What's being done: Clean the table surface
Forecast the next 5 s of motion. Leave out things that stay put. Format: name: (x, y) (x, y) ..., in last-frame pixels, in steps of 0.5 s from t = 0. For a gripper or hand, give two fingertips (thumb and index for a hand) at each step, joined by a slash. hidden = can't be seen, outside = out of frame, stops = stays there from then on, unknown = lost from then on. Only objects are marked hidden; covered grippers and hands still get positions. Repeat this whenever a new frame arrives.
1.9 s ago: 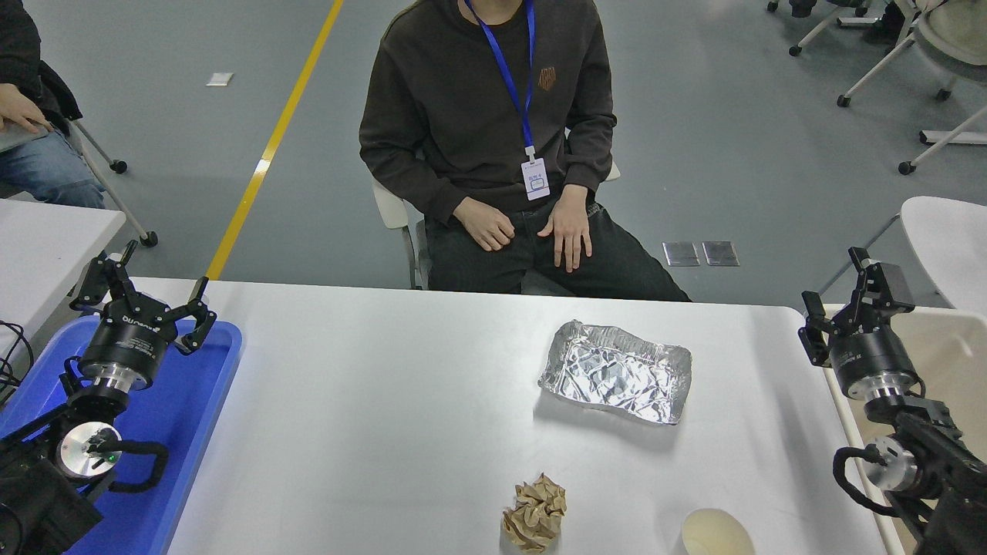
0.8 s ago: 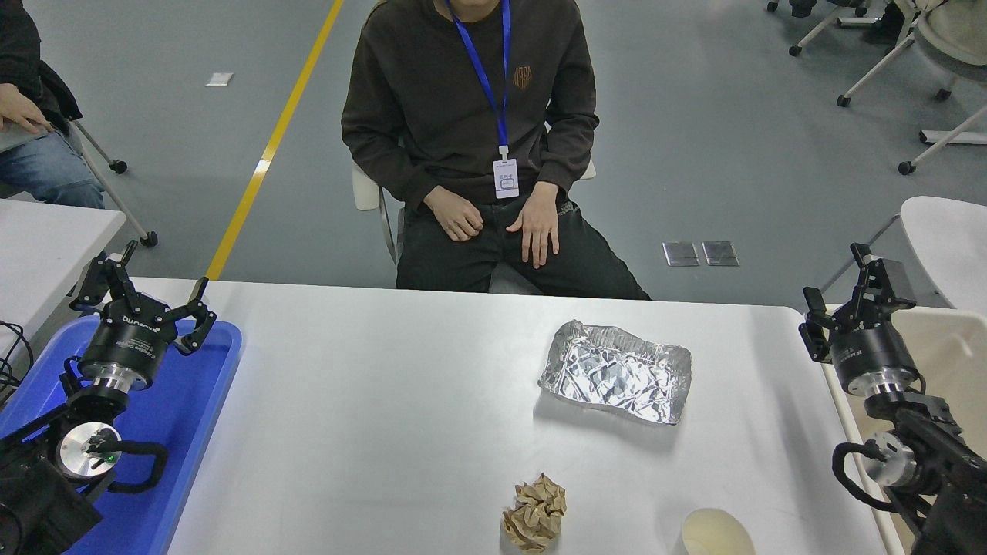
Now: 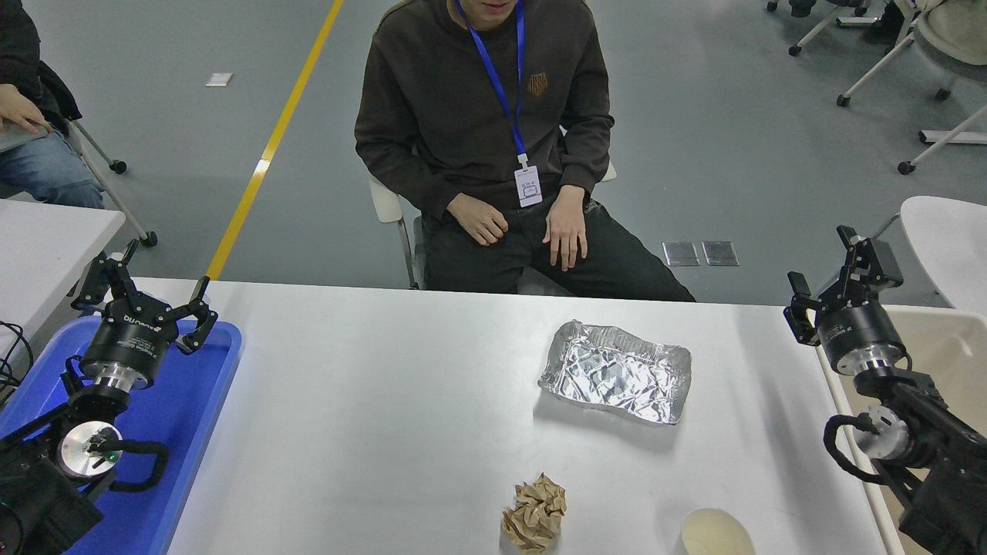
left hand: (507, 227)/(501, 237) (529, 233)/(523, 244) (511, 212)/(503, 222) (487, 188)/(478, 194) (479, 181)/(471, 187) (491, 194)/(484, 202) (493, 200)/(486, 208) (488, 197)/(481, 203) stops
right hand: (544, 240)/(554, 265) (569, 239)/(578, 262) (546, 227)/(554, 250) (517, 206)/(525, 229) (520, 146)/(518, 160) (570, 30)/(575, 27) (574, 10)/(583, 0) (553, 4)/(567, 0) (546, 1)/(562, 0) (553, 1)/(565, 0) (555, 2)/(566, 0)
robot's right gripper: (845, 222)/(798, 264) (840, 213)/(792, 257) (795, 218)/(758, 270) (771, 242)/(761, 292) (742, 303)/(751, 333) (724, 400)/(740, 404) (695, 444)/(721, 434) (703, 503)/(740, 477) (726, 526)/(768, 497) (719, 510)/(764, 480) (711, 493)/(765, 474)

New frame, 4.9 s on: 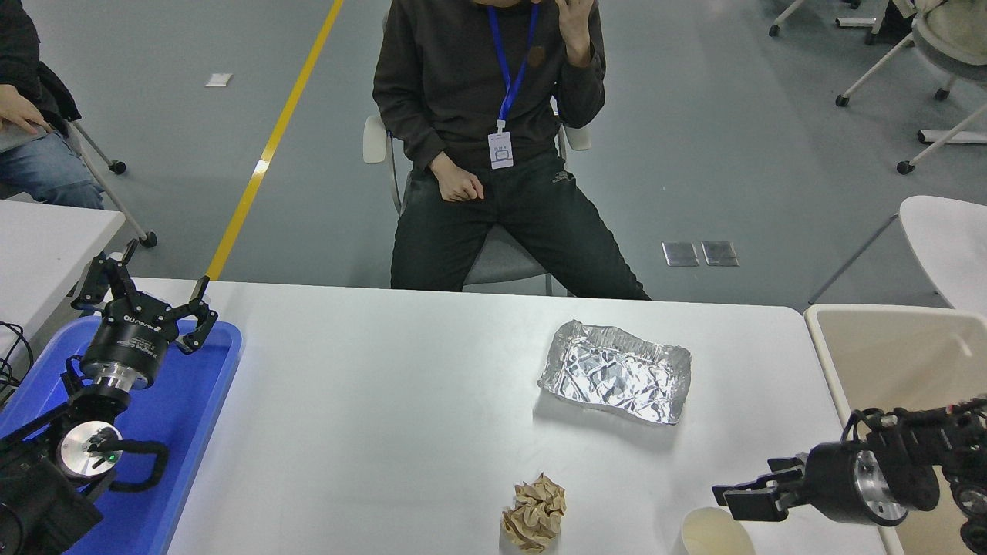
white paper cup: (713, 547) (713, 547) (711, 547) (711, 547) (720, 537) (734, 511) (754, 452) (785, 390) (838, 348) (895, 335) (952, 356)
left hand: (483, 193)/(477, 199) (484, 193)/(477, 199) (484, 193)/(477, 199) (486, 193)/(478, 199) (493, 200)/(487, 206) (499, 208)/(491, 214) (498, 208)/(490, 214) (497, 207)/(489, 213) (497, 207)/(489, 213) (500, 206)/(493, 212) (516, 197)/(509, 203)
right hand: (555, 2)/(566, 0) (555, 2)/(566, 0) (560, 2)/(569, 0) (566, 2)/(575, 0) (575, 3)/(583, 0) (582, 3)/(589, 0) (581, 3)/(589, 0) (580, 3)/(588, 0) (580, 3)/(588, 0) (586, 3)/(593, 0) (590, 2)/(598, 0)
robot's right gripper: (710, 491)/(762, 469) (706, 523)/(759, 501) (703, 544)/(742, 511) (720, 532)/(721, 530) (732, 528)/(732, 528) (744, 499)/(744, 499) (760, 441)/(760, 441) (802, 378)/(802, 378) (852, 346)/(852, 346) (915, 331)/(915, 331) (985, 355)/(985, 355)

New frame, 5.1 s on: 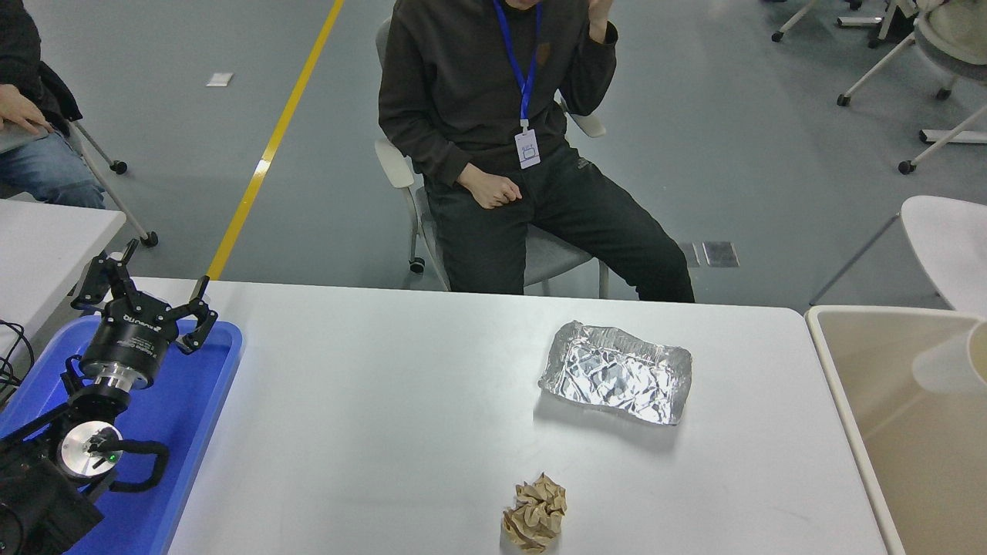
white paper cup: (967, 362) (984, 387) (985, 410) (982, 427) (978, 418) (920, 476) hidden hidden hidden hidden hidden
left hand: (520, 194)/(514, 200) (526, 182)/(520, 188) (514, 190)/(507, 196) (484, 199)/(477, 205) stops
right hand: (591, 2)/(598, 0) (582, 0)/(589, 0) (572, 0)/(582, 0) (544, 5)/(558, 1) (527, 25)/(534, 8) (535, 11)/(544, 2) (556, 7)/(565, 0) (572, 12)/(584, 4) (580, 7)/(589, 1) stops

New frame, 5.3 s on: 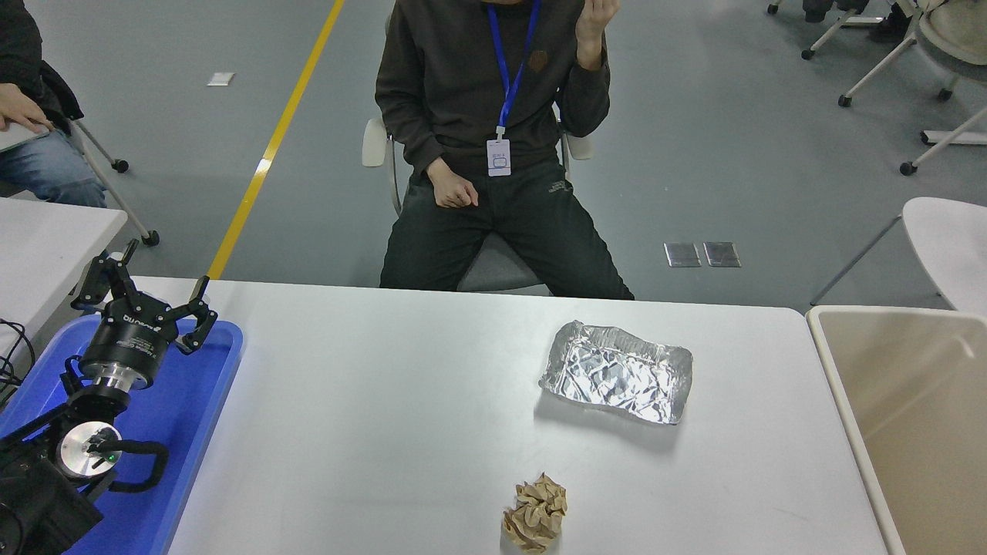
left hand: (478, 200)/(470, 205) (477, 200)/(469, 205) (477, 200)/(469, 205) (477, 200)/(469, 205) (477, 200)/(469, 205) (478, 200)/(470, 205) (492, 200)/(484, 206) (504, 199)/(496, 205) (503, 195)/(495, 201) (493, 189)/(486, 195) (484, 184)/(476, 190)
right hand: (586, 3)/(594, 0) (568, 6)/(582, 0) (577, 4)/(586, 0) (562, 3)/(575, 0) (577, 8)/(587, 1) (568, 2)/(579, 0) (597, 6)/(616, 0) (606, 15)/(627, 6) (568, 18)/(579, 10) (549, 5)/(557, 0) (531, 1)/(538, 0)
robot's right gripper: outside outside (949, 208)/(882, 254) (865, 209)/(797, 246) (844, 213)/(778, 248) (830, 226)/(767, 261) (816, 235)/(757, 273) (763, 229)/(733, 284) (701, 265)/(711, 318) (663, 336)/(704, 358) (652, 361)/(701, 365)

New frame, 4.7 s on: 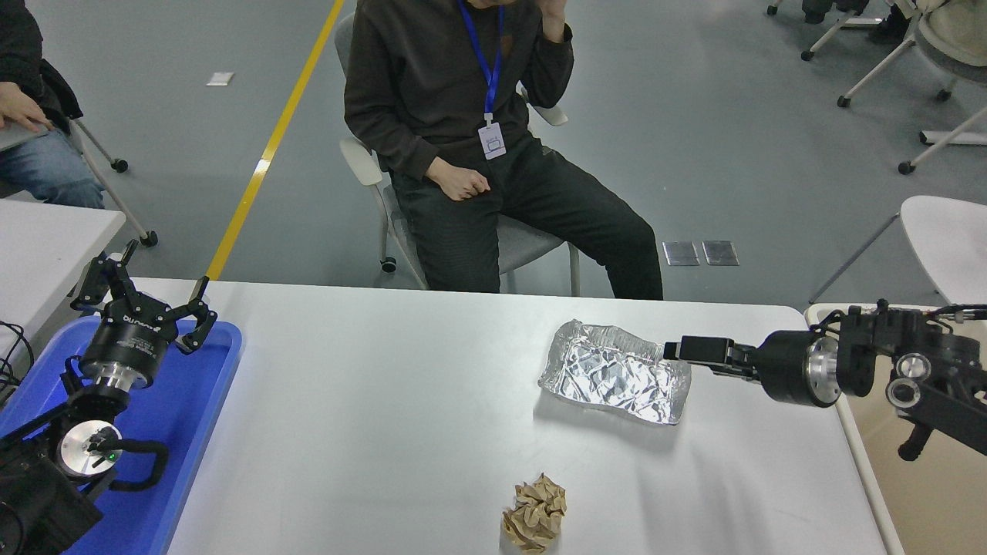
aluminum foil tray: (615, 372) (615, 372) (615, 372) (615, 372) (616, 372) (617, 372) (625, 359) (645, 325) (676, 288) (723, 248) (819, 225)
right hand: (540, 3)/(547, 0) (523, 0)/(531, 0) (517, 0)/(524, 0) (517, 0)/(524, 0) (516, 0)/(524, 0) (513, 0)/(520, 0) stops
robot's right gripper: (658, 354)/(705, 365) (651, 364)/(703, 367) (655, 368)/(710, 376) (653, 372)/(706, 386) (664, 387)/(685, 394) (675, 399)/(675, 399) (676, 373)/(676, 373) (700, 346)/(700, 346) (733, 304)/(733, 304) (785, 263)/(785, 263) (893, 247)/(893, 247)

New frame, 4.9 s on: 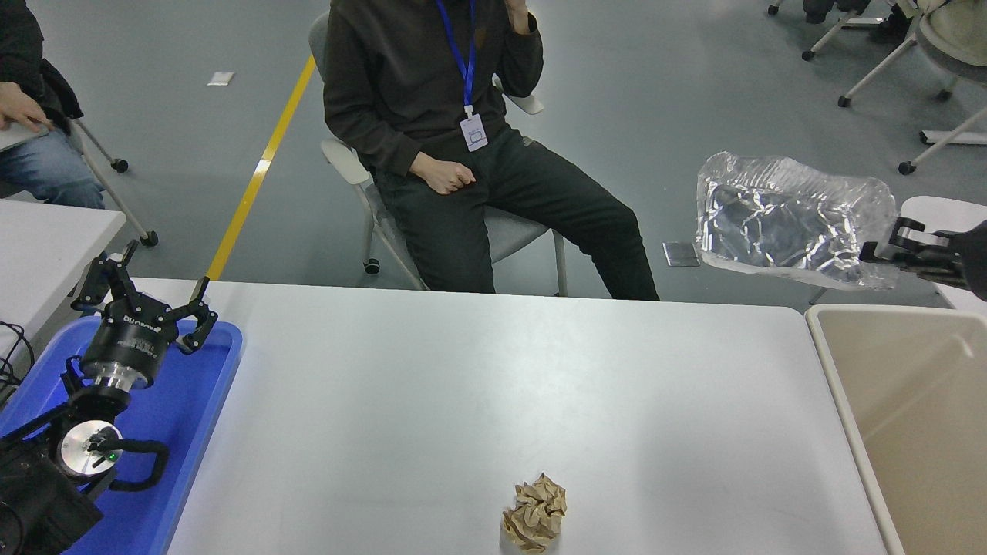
aluminum foil tray: (794, 222) (919, 237) (983, 271) (984, 329) (980, 373) (962, 415) (955, 435) (960, 435) (931, 445) hidden hidden
left hand: (475, 179)/(467, 185) (475, 179)/(467, 185) (461, 180)/(454, 187) (436, 180)/(428, 185) stops
right hand: (507, 0)/(515, 0) (507, 0)/(515, 0) (503, 2)/(511, 0) (465, 3)/(473, 0) (457, 3)/(464, 0) stops
bystander's right hand: (3, 128)/(34, 131) (3, 128)/(34, 131) (3, 111)/(38, 108) (14, 121)/(49, 117) (26, 125)/(59, 121) (43, 128)/(73, 130) (57, 117)/(84, 123) (61, 111)/(86, 117) (30, 83)/(53, 88) (13, 66)/(32, 70) (34, 91)/(51, 93)
bystander's left hand: outside outside outside (12, 153)/(6, 163) (18, 157)/(10, 168) (35, 172)/(27, 182) (52, 185)/(45, 195) (59, 169)/(55, 181) outside (6, 86)/(5, 99) (28, 108)/(25, 120)
robot's right gripper: (866, 248)/(866, 248) outside outside outside outside outside outside outside outside outside outside

